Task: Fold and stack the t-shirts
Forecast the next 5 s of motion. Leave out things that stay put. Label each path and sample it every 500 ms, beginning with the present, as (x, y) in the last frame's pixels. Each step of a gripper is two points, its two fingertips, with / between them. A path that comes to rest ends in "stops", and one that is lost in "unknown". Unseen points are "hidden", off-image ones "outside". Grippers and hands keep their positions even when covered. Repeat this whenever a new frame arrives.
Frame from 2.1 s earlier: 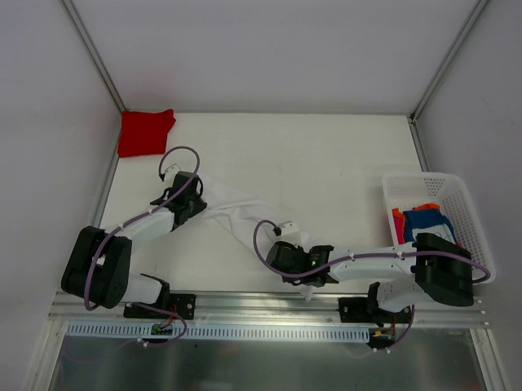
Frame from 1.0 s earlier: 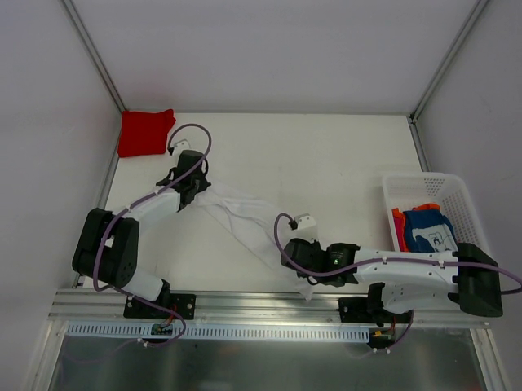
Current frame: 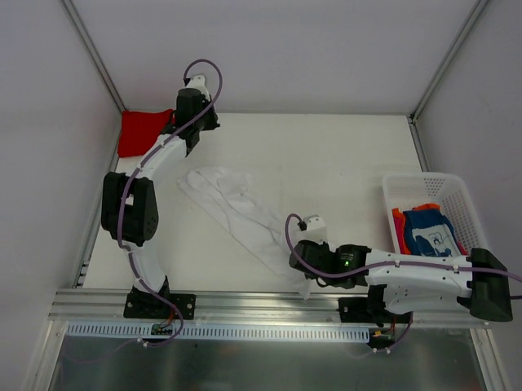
white t-shirt: (245, 221) (245, 221) (245, 221) (246, 221) (248, 222) (249, 221) (251, 217) (252, 225) (254, 227) (257, 229) (258, 231)
robot's left gripper: (217, 117)/(217, 117) (225, 139)/(242, 139) (251, 174)/(266, 177) (241, 177)/(256, 180) (249, 176)/(250, 177) (246, 171)/(246, 171) (245, 138)/(245, 138) (210, 169)/(210, 169) (201, 173)/(201, 173) (189, 176)/(190, 176) (190, 177)/(190, 177)
robot's right gripper: (307, 263)/(308, 263) (308, 263)/(308, 263) (308, 264)/(309, 264) (311, 264)/(311, 264) (314, 264)/(314, 264) (314, 264)/(314, 264) (316, 263)/(316, 263) (316, 263)/(316, 263) (315, 265)/(315, 265) (323, 266)/(323, 266) (321, 274)/(321, 274)

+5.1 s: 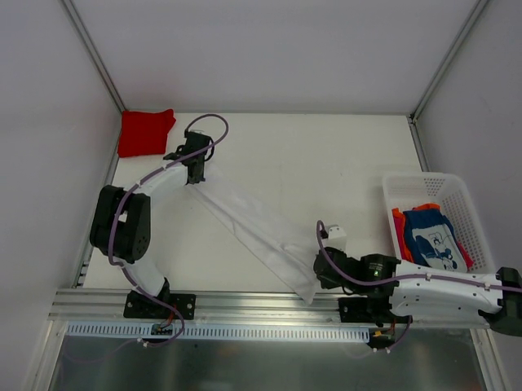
white t-shirt: (258, 231) (255, 233) (256, 233) (257, 234) (260, 236) (264, 235) (267, 232) (269, 226) (271, 222) (276, 222) (276, 222)
robot's left gripper: (189, 178)/(190, 178) (172, 183)/(196, 187) (160, 172)/(187, 173) (190, 161)/(215, 159) (202, 190)/(217, 187) (211, 199)/(212, 199) (220, 189)/(221, 189) (242, 158)/(242, 158) (272, 140)/(273, 140) (230, 109)/(230, 109) (204, 171)/(204, 171)
robot's right gripper: (319, 275)/(319, 275) (312, 284)/(313, 283) (301, 288)/(328, 280) (299, 282)/(328, 272) (311, 281)/(339, 273) (320, 278)/(349, 272) (322, 273)/(349, 270) (322, 273)/(350, 270) (316, 275)/(344, 270) (286, 218)/(286, 218) (236, 191)/(236, 191)

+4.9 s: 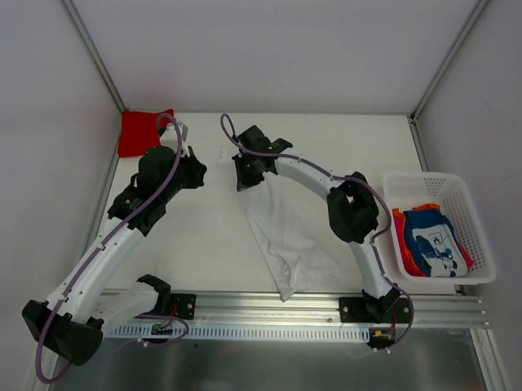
white t-shirt: (276, 222) (276, 222) (276, 222) (275, 223) (274, 224) (274, 224) (276, 220) (281, 204) (285, 202) (288, 199) (288, 199)
robot's left gripper: (204, 166)/(205, 166) (202, 177)/(202, 177) (204, 179)/(204, 179) (208, 184)/(208, 185) (207, 188)/(207, 188) (209, 188)/(210, 188) (210, 191)/(210, 191) (212, 194)/(212, 194) (213, 195)/(213, 196) (214, 196)/(215, 196) (212, 201)/(238, 203)
robot's right gripper: (238, 190)/(239, 190) (237, 189)/(237, 189) (262, 163)/(262, 163) (237, 157)/(254, 161) (233, 163)/(241, 164) (237, 170)/(237, 170) (247, 152)/(247, 152) (284, 139)/(284, 139) (299, 144)/(299, 144) (299, 135)/(320, 141) (307, 145)/(333, 151)

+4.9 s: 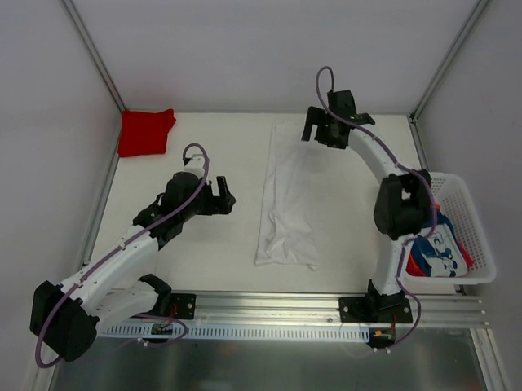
white t-shirt: (288, 199) (288, 199) (288, 199) (288, 199) (288, 199) (287, 197) (287, 198) (287, 198) (288, 197) (288, 189) (288, 185)
robot's left gripper: (210, 198)/(234, 200) (229, 241)/(250, 243) (247, 246)/(264, 248) (252, 252)/(268, 253) (258, 252)/(274, 252) (261, 256)/(264, 256) (267, 257)/(268, 257) (264, 256)/(265, 256) (265, 251)/(266, 251) (265, 231)/(266, 231) (258, 219)/(259, 219)
robot's right gripper: (303, 140)/(327, 145) (324, 233)/(352, 239) (310, 237)/(335, 245) (302, 242)/(328, 249) (311, 255)/(318, 257) (310, 254)/(313, 255) (306, 253)/(306, 253) (318, 263)/(319, 263) (313, 244)/(314, 244) (315, 226)/(315, 226) (314, 215)/(315, 215)

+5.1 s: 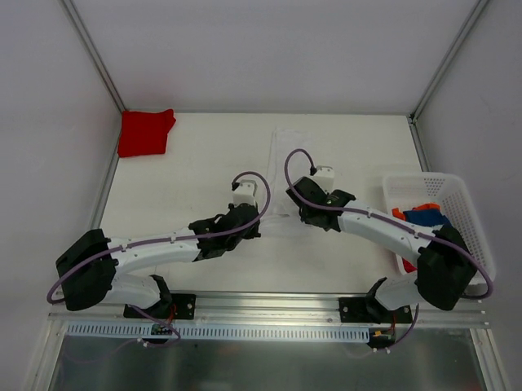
white t-shirt: (288, 185) (288, 180) (288, 176) (290, 172) (290, 170) stops
robot's left gripper: (257, 219)/(258, 219) (257, 210)/(258, 210) (263, 185)/(264, 185) (265, 185)/(266, 185) (263, 181)/(264, 181) (264, 162)/(265, 162) (261, 169)/(263, 169) (249, 167)/(273, 169) (242, 150)/(269, 153) (235, 189)/(262, 195) (223, 196)/(251, 200)
robot's right gripper: (312, 214)/(313, 214) (306, 198)/(306, 198) (315, 189)/(315, 189) (310, 178)/(310, 178) (309, 172)/(309, 172) (313, 161)/(313, 161) (298, 169)/(323, 173) (300, 169)/(324, 173) (313, 130)/(341, 136) (281, 171)/(281, 171) (274, 160)/(274, 160)

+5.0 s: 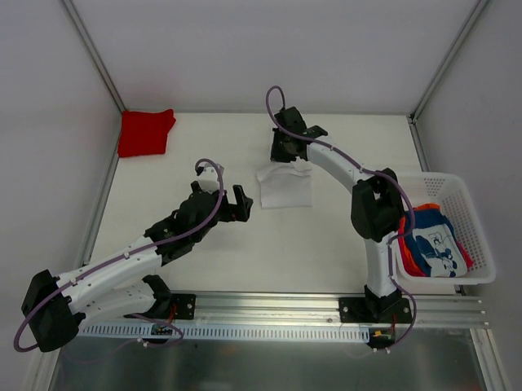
white t-shirt: (287, 168) (287, 168) (288, 167) (292, 159) (297, 150) stops
robot's left gripper: (223, 196)/(251, 199) (223, 200)/(250, 203) (223, 200)/(250, 203) (223, 201)/(251, 204) (225, 204)/(253, 208) (232, 204)/(259, 209) (261, 193)/(276, 190) (261, 189)/(276, 185) (252, 180)/(271, 175) stops
robot's right gripper: (274, 160)/(274, 160) (280, 174)/(280, 174) (282, 166)/(282, 166) (296, 150)/(296, 150) (296, 125)/(314, 132) (323, 158)/(348, 166) (310, 196)/(332, 206) (304, 183)/(325, 193) (310, 173)/(330, 184) (311, 166)/(327, 176) (311, 173)/(315, 177)

